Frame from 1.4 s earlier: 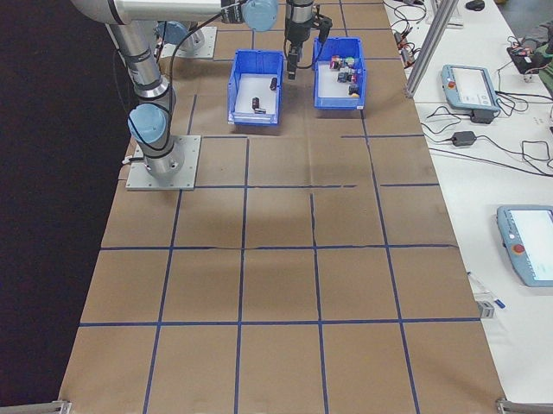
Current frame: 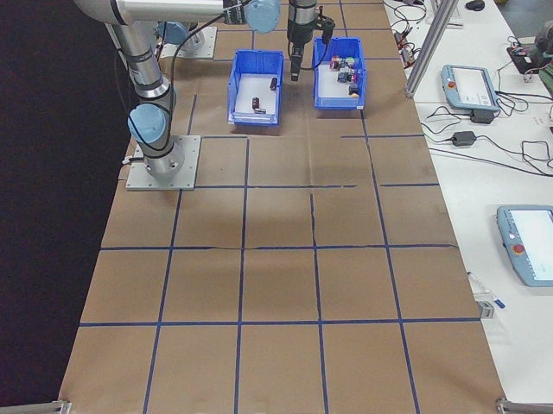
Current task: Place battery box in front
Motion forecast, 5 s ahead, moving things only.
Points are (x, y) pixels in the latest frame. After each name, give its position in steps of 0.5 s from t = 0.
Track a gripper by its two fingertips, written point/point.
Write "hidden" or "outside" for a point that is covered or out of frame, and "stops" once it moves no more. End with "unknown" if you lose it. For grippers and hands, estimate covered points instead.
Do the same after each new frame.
blue bin with dark batteries: (256, 87) (256, 87) (256, 87) (256, 87) (256, 87) (256, 87) (256, 87) (256, 86) (256, 82) (257, 77) (263, 67)
blue bin with coloured buttons: (339, 73) (339, 73) (339, 73) (339, 73) (339, 73) (339, 73) (339, 73) (340, 73) (348, 74) (356, 74) (366, 80)
left gripper: outside outside outside outside outside (218, 45)/(241, 45) (218, 56)/(241, 55) (218, 65)/(241, 63) (223, 62)/(239, 61) (228, 59)/(238, 59) (238, 50)/(243, 50)
right gripper: (295, 72)/(295, 80) (306, 69)/(314, 80) (317, 66)/(332, 79) (318, 60)/(339, 69) (315, 51)/(340, 55) (312, 49)/(339, 49) (309, 56)/(335, 55) (308, 61)/(331, 60) (319, 58)/(335, 58) (329, 55)/(339, 55) (342, 58)/(347, 58)

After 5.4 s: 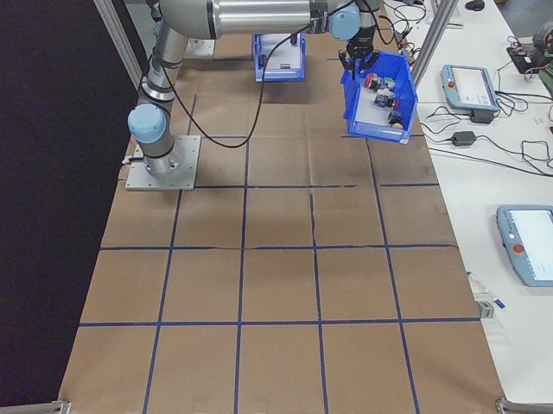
blue bin with dark batteries: (279, 47) (309, 49) (333, 54) (343, 66) (353, 78) (351, 78) (348, 79) (344, 80) stops
blue bin with coloured buttons: (379, 97) (375, 118) (365, 135) (340, 138) (315, 141) (309, 138) (296, 136) (281, 134) (272, 124) (266, 106) (266, 97)
left gripper: (256, 30)/(261, 30) (286, 33)/(291, 33) (310, 38)/(315, 38) (318, 51)/(323, 51) (326, 63)/(331, 63) (323, 64)/(329, 64) (318, 58)/(332, 57) (314, 51)/(335, 49) outside outside outside
right gripper: (355, 72)/(360, 72) (352, 92)/(357, 92) (342, 107)/(347, 107) (316, 111)/(321, 111) (290, 116)/(296, 116) (281, 116)/(286, 116) (268, 113)/(273, 113) (253, 111)/(258, 111) (243, 101)/(249, 101) (237, 86)/(242, 86) (238, 78)/(243, 78)

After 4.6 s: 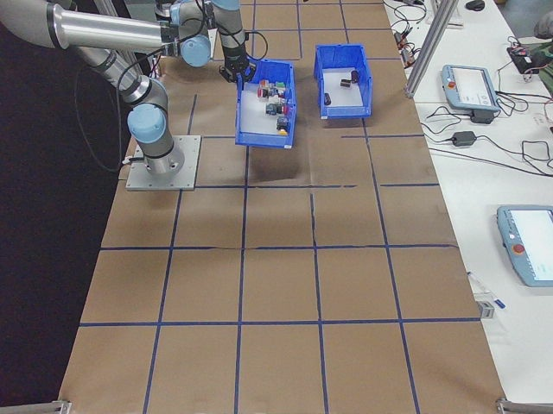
blue bin with coloured buttons: (265, 103) (266, 96) (266, 89) (265, 89) (263, 91) stops
right gripper: (236, 84)/(241, 84) (238, 77)/(243, 77) (240, 70)/(245, 70) (238, 69)/(248, 69) (236, 71)/(252, 70) (234, 70)/(256, 68) (241, 65)/(264, 65) (264, 65)/(279, 70) (287, 66)/(294, 76) (296, 68)/(299, 77) (303, 69)/(303, 78)

